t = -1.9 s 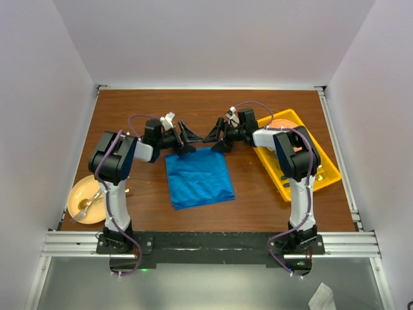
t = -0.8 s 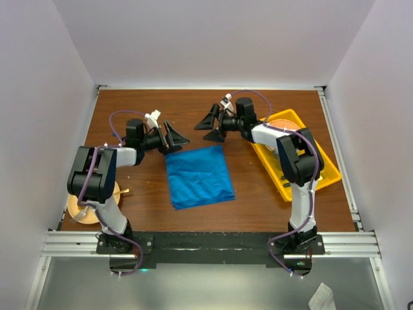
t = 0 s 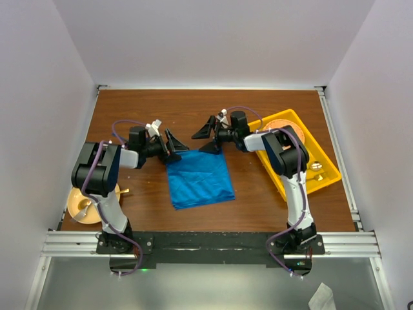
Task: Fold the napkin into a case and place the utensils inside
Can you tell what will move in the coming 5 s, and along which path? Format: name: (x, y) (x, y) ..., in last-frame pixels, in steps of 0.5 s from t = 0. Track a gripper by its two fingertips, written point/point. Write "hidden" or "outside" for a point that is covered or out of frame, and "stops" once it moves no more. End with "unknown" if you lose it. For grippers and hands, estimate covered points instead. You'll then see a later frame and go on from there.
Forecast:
robot's left gripper: (180, 157)/(188, 149) (180, 157)/(187, 149) (179, 157)/(187, 149) (179, 157)/(187, 149) (177, 158)/(185, 151) (181, 155)/(183, 158) (180, 187)/(180, 188) (180, 185)/(180, 198) (184, 203)/(181, 211) (186, 208)/(184, 212) (186, 205)/(186, 205)
robot's right gripper: (193, 138)/(199, 150) (199, 137)/(205, 148) (195, 148)/(200, 159) (202, 161)/(209, 170) (203, 162)/(210, 167) (221, 185)/(223, 185) (229, 188)/(230, 188) (229, 186)/(231, 185) (223, 178)/(226, 177) stops

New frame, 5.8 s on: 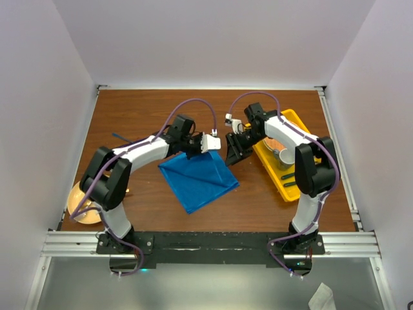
robot's left gripper: (205, 152)/(205, 152) (203, 146)/(203, 146) (204, 145)/(204, 145) (204, 142)/(204, 142) (203, 134)/(205, 140) (177, 136)/(188, 142) (186, 164)/(189, 162) (188, 165)/(190, 163) (185, 166)/(186, 164) stops
robot's right gripper: (226, 165)/(230, 164) (226, 166)/(230, 165) (226, 167)/(230, 166) (226, 167)/(230, 167) (225, 165)/(230, 164) (209, 164)/(217, 163) (202, 174)/(206, 174) (208, 174)/(212, 174) (215, 174)/(218, 175) (196, 171)/(201, 172) (205, 177)/(211, 180)

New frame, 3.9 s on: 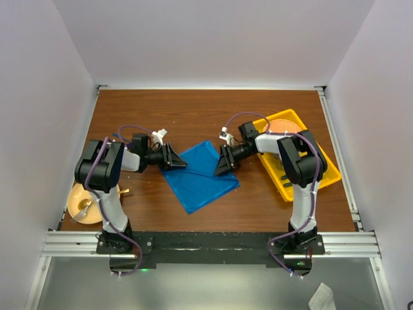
blue cloth napkin: (199, 176) (199, 176) (199, 176) (199, 176) (199, 177) (199, 177) (199, 179) (198, 187) (198, 190) stops
robot's left gripper: (185, 166)/(187, 164) (184, 166)/(186, 164) (184, 166)/(186, 165) (182, 165)/(184, 163) (178, 163)/(181, 160) (170, 146)/(172, 147) (167, 157)/(173, 160) (161, 162)/(168, 165) (165, 160)/(172, 162) (168, 158)/(172, 160) (169, 159)/(172, 160)
robot's right gripper: (215, 174)/(218, 175) (197, 170)/(203, 171) (204, 177)/(210, 180) (219, 181)/(222, 184) (220, 182)/(222, 184) (216, 164)/(219, 163) (218, 168)/(221, 167) (220, 187)/(222, 185) (218, 172)/(223, 168) (221, 159)/(232, 157) (219, 160)/(224, 161)

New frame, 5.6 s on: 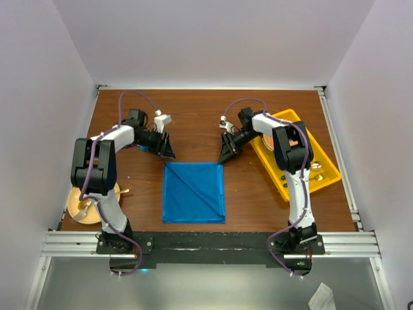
blue cloth napkin: (194, 192) (194, 192) (194, 192) (194, 192) (194, 192) (194, 191) (193, 192) (193, 194) (195, 191) (197, 191) (199, 184)
robot's left gripper: (171, 154)/(176, 156) (202, 153)/(204, 158) (208, 160)/(209, 164) (210, 164)/(210, 164) (209, 163)/(209, 163) (210, 161)/(210, 161) (200, 155)/(201, 161) (176, 151)/(178, 160) (176, 157)/(177, 164) (174, 164)/(174, 168) (173, 169)/(173, 169)
robot's right gripper: (219, 163)/(221, 163) (218, 162)/(221, 163) (218, 162)/(220, 163) (217, 161)/(220, 162) (214, 159)/(220, 162) (214, 162)/(217, 163) (216, 164)/(216, 164) (213, 162)/(213, 162) stops

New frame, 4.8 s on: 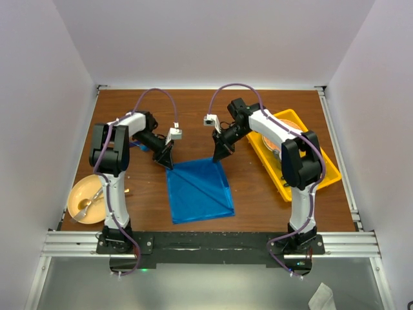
blue cloth napkin: (198, 191) (198, 160) (197, 108) (196, 138) (198, 156) (198, 169) (198, 172) (198, 173) (195, 171) (191, 168) (188, 165)
robot's left gripper: (173, 168)/(173, 168) (173, 162)/(173, 162) (165, 100)/(165, 100) (169, 159)/(169, 159) (170, 175)/(170, 175) (170, 189)/(170, 190) (172, 178)/(173, 188) (175, 184)/(176, 189) (175, 191)/(175, 195) (192, 174)/(194, 184) (202, 174)/(204, 182)
robot's right gripper: (213, 161)/(213, 161) (214, 154)/(214, 154) (218, 100)/(218, 100) (216, 156)/(216, 156) (216, 180)/(216, 180) (218, 198)/(216, 195) (218, 179)/(216, 165) (220, 172)/(224, 167) (211, 160)/(213, 157) (223, 152)/(226, 150) (217, 182)/(226, 182)

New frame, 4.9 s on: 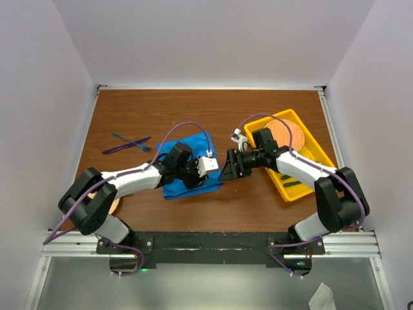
robot's left gripper: (201, 175)/(203, 184) (201, 173)/(204, 182) (198, 178)/(199, 190) (201, 183)/(201, 192) (200, 185)/(200, 193) (199, 185)/(199, 191) (198, 186)/(198, 188) (197, 187)/(197, 187) (196, 190)/(196, 190) (196, 190)/(195, 196) (187, 183)/(187, 189)
robot's right gripper: (218, 180)/(227, 179) (216, 177)/(225, 185) (212, 174)/(219, 184) (210, 175)/(218, 187) (207, 171)/(215, 182) (206, 175)/(217, 185) (205, 175)/(217, 185) (205, 175)/(217, 185) (205, 175)/(217, 185) (205, 175)/(218, 184) (207, 161)/(219, 163)

